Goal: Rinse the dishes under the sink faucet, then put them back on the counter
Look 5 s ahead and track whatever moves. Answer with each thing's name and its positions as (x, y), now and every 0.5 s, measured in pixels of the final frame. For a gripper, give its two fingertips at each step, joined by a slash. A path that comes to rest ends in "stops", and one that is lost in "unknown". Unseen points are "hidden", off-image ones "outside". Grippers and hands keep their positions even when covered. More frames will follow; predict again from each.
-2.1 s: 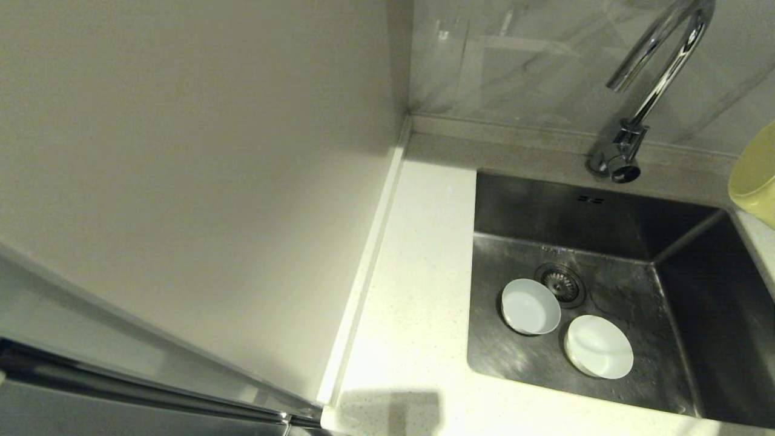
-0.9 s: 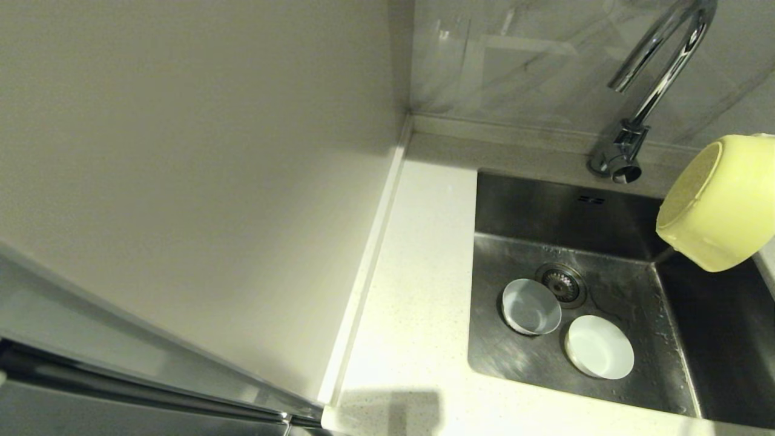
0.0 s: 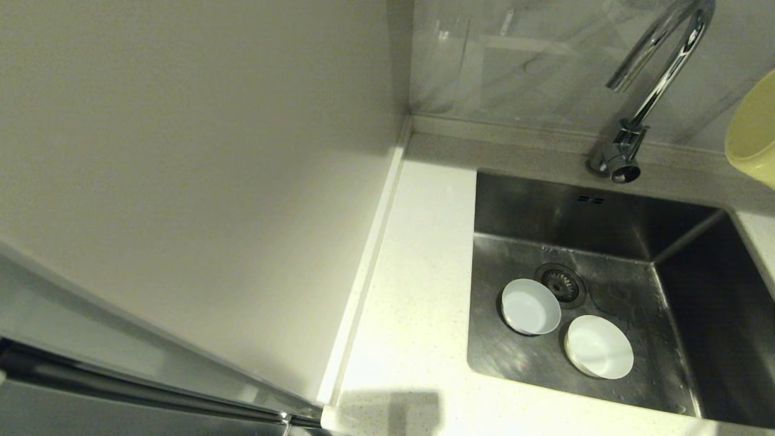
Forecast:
yellow bowl: (768, 131) (736, 193) (749, 288) hidden hidden hidden hidden (774, 233) (774, 233) hidden (774, 233)
robot's right gripper: outside (768, 140)/(767, 142) (751, 307)/(753, 309) outside outside outside outside outside (748, 234)/outside (666, 305)/(736, 300) (635, 328)/(702, 320)

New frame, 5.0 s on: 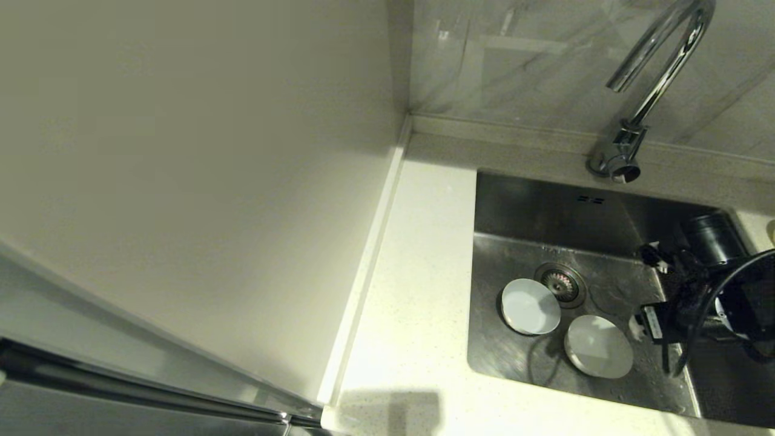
white bowl: (598, 346) (598, 346) (598, 346) (598, 346) (595, 325) (593, 314) (593, 314) (593, 312) (596, 310) (604, 305) (623, 296)
robot's right gripper: (635, 328)/(702, 320) (606, 329)/(664, 322) (595, 334)/(647, 326) (597, 338)/(649, 333) (588, 311)/(637, 308) (590, 296)/(640, 296) (609, 317)/(662, 318) (597, 322)/(646, 325) (598, 319)/(646, 329) (611, 316)/(634, 320) (646, 312)/(648, 312)

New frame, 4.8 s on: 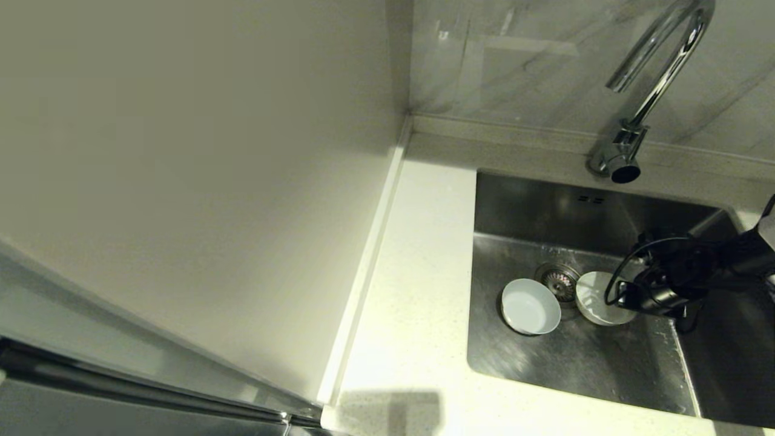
white bowl: (608, 299) (647, 292) (685, 285) hidden hidden hidden hidden hidden (767, 302) (770, 292) hidden
robot's right gripper: (632, 313)/(634, 313) (669, 309)/(670, 310) (722, 293)/(724, 294) outside outside outside outside outside outside outside outside

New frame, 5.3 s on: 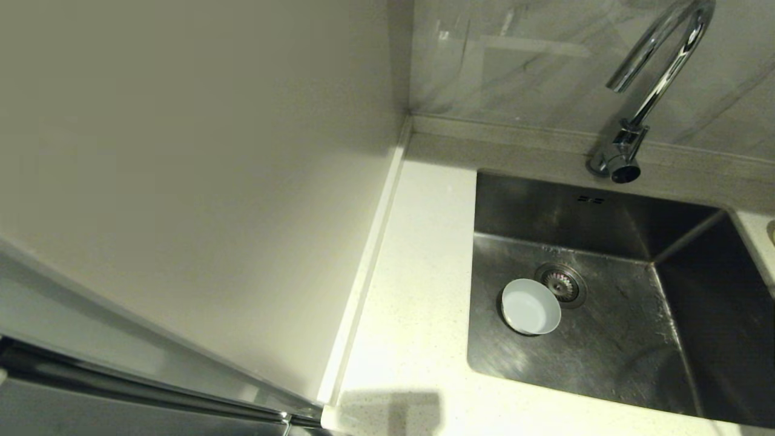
robot's right gripper: outside outside outside outside outside (685, 226)/(739, 267) (623, 312)/(687, 326) (569, 295)/(620, 298) (541, 309)/(585, 304) (536, 305)/(579, 298) (530, 303)/(571, 295)

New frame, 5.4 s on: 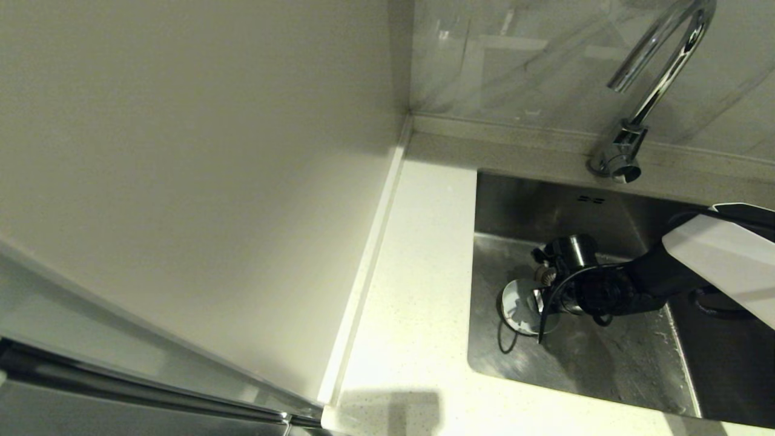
pale blue bowl: (530, 306) (535, 296) (572, 276) (622, 272) hidden hidden hidden hidden hidden hidden hidden
robot's right gripper: (533, 304)/(568, 297) (551, 289)/(552, 289) (592, 273)/(593, 273) (706, 271)/(707, 271) outside outside outside outside outside stops

